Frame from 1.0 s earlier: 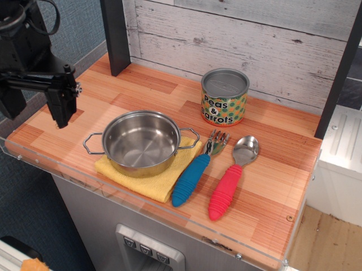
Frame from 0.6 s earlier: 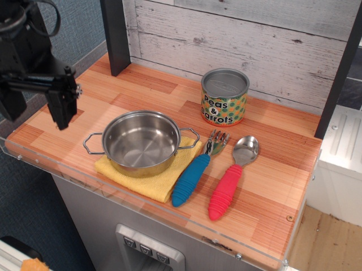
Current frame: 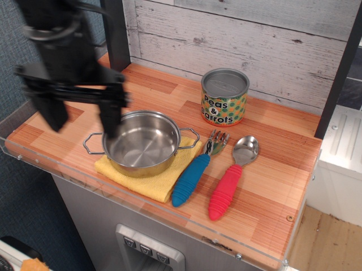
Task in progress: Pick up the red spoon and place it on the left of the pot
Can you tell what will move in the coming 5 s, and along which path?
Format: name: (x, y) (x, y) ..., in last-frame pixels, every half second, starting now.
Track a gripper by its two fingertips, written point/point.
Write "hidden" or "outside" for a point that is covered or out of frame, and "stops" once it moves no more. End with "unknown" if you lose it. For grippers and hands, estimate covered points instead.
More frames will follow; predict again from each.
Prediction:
red-handled spoon: (232, 177) (232, 177) (232, 177) (232, 177) (232, 177) (231, 178) (226, 175) (204, 153) (155, 129) (120, 115) (86, 101)
black robot gripper: (57, 130)/(111, 138) (137, 142)/(192, 151) (182, 166)/(236, 175) (198, 182)/(248, 190) (208, 193)/(255, 199) (213, 190)/(240, 195) (208, 189)/(235, 193) (184, 166)/(212, 170) (136, 139)/(162, 144) (101, 125)/(125, 130) (65, 111)/(88, 116)

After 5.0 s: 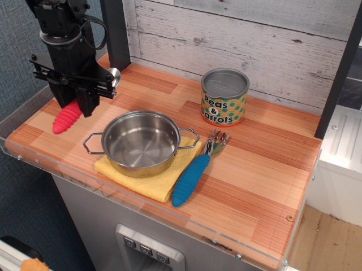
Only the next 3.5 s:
red-handled spoon: (86, 101) (81, 108) (87, 112) (91, 121) (90, 127) (89, 130) stops
black robot gripper: (65, 111)/(88, 116) (62, 115)/(80, 122) (67, 120)/(86, 127) (72, 128)/(91, 136) (69, 133)/(91, 142) (64, 132)/(94, 144) (62, 124)/(96, 136) (62, 98)/(98, 110)

